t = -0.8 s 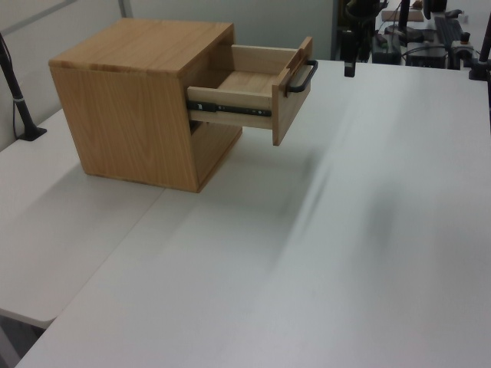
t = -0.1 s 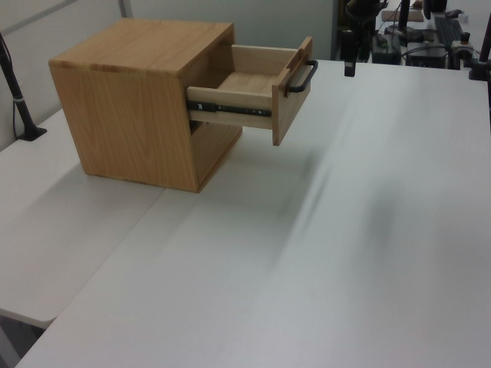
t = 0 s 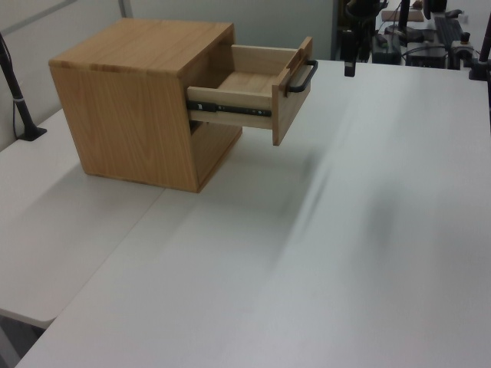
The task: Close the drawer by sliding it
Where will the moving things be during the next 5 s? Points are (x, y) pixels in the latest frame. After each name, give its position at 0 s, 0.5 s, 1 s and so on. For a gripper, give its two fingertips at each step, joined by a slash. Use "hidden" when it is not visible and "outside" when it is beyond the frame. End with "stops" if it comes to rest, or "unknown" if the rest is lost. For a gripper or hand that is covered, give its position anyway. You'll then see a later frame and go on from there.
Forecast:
wooden drawer with black handle: (250, 87) (250, 87) (250, 87) (250, 87) (250, 87) (250, 87) (238, 86) (216, 84) (198, 81) (180, 80) (175, 79)
gripper: (363, 60)/(350, 76) (359, 70)/(354, 76) (356, 75)/(355, 76) (354, 81)/(354, 81) (340, 91)/(340, 92) (320, 104)/(320, 104) (302, 100)/(302, 101) (277, 95)/(276, 95) (254, 87)/(253, 87) (233, 83)/(232, 84) (223, 85)/(222, 85)

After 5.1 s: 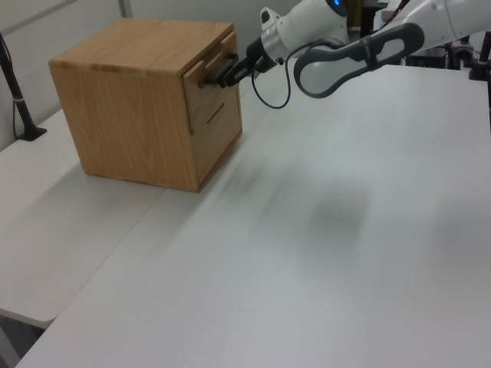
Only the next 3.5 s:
gripper: (222, 85)/(221, 85) (218, 85)/(218, 85) (220, 88)/(220, 89) (249, 102)/(249, 102) (317, 89)/(316, 90) (363, 64)/(363, 65) (368, 60)/(365, 66) (371, 52)/(363, 66)

